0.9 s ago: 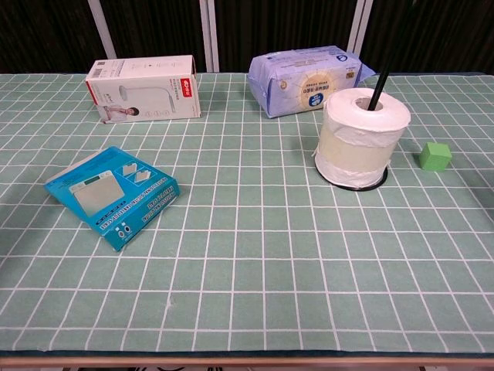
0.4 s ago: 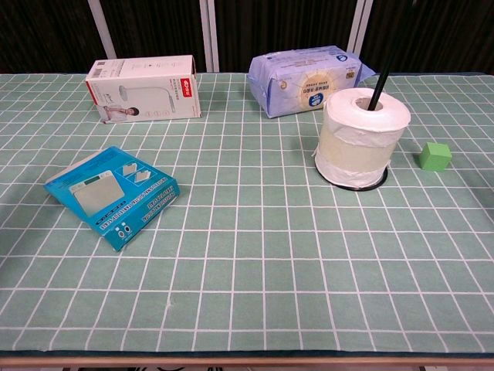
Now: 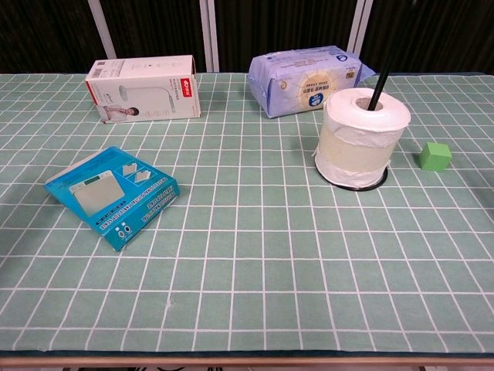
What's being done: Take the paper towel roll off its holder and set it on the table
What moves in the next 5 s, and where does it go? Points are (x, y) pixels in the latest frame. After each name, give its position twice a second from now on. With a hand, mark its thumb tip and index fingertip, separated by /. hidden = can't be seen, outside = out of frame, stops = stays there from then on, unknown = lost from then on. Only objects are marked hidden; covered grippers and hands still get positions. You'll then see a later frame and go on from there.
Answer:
white paper towel roll: (360, 136) (360, 136) (360, 136) (360, 136) (360, 136) (359, 136) (351, 134) (346, 130) (350, 118) (381, 37) hidden
black wire roll holder: (364, 131) (364, 131) (364, 131) (364, 131) (364, 131) (364, 131) (356, 128) (350, 124) stops
green cube: (435, 157) (435, 157) (435, 157) (435, 157) (430, 155) hidden hidden hidden (418, 149) stops
black robot hand: outside outside (474, 161)/(492, 111) (421, 166)/(446, 112) (379, 164)/(403, 112) (356, 159)/(380, 113) (340, 154)/(363, 115) (333, 148)/(357, 111) (338, 134)/(362, 97) (371, 53)/(394, 17) outside

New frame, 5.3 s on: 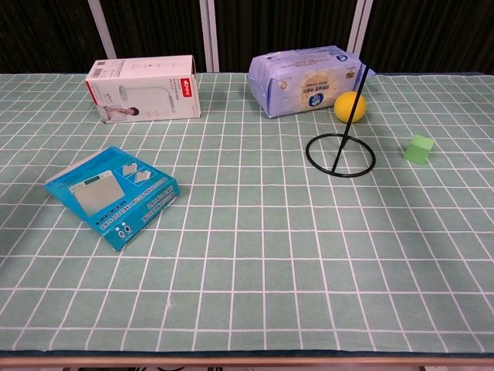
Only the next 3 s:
white paper towel roll: hidden hidden (461, 126) (392, 178) (369, 198) (377, 200) (378, 201)
black robot hand: outside outside outside (390, 202)/(403, 145) (382, 217)/(388, 154) (412, 206)/(405, 136) outside

